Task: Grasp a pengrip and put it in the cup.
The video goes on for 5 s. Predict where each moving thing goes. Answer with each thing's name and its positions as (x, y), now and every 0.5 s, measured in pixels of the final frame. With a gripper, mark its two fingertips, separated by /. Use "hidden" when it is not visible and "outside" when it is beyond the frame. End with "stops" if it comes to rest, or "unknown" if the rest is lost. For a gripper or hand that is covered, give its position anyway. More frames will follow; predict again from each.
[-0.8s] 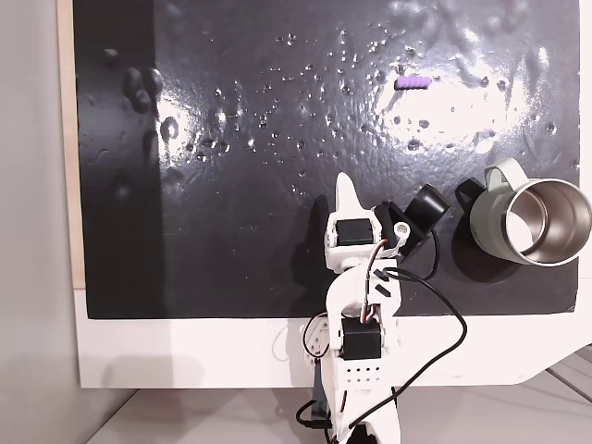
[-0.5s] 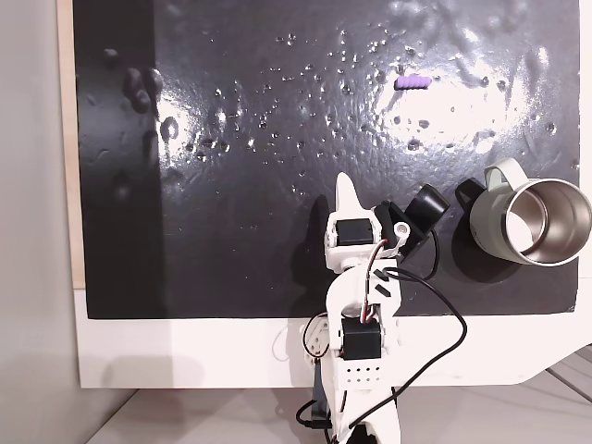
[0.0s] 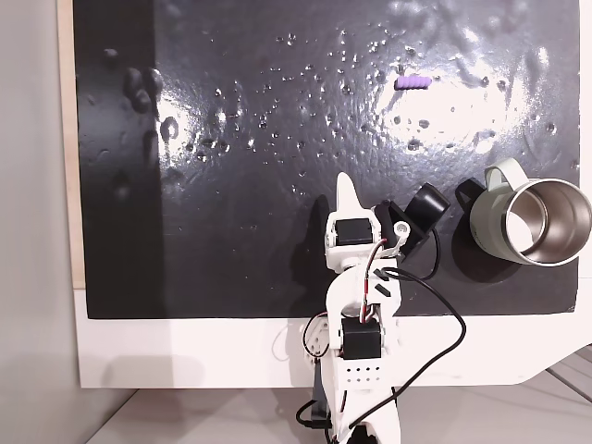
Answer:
purple pen grip: (413, 82) (413, 82) (413, 82) (413, 82) (413, 82) hidden hidden hidden hidden (513, 193) (534, 229)
gripper: (351, 174)/(351, 174) (353, 147)/(353, 147) (416, 109)/(418, 102) (434, 80)/(444, 42) (435, 97)/(442, 66) (427, 91)/(432, 63) (418, 91)/(419, 86) (439, 79)/(439, 78) (495, 40)/(495, 38) (510, 126)/(510, 124) (564, 251)/(565, 250)

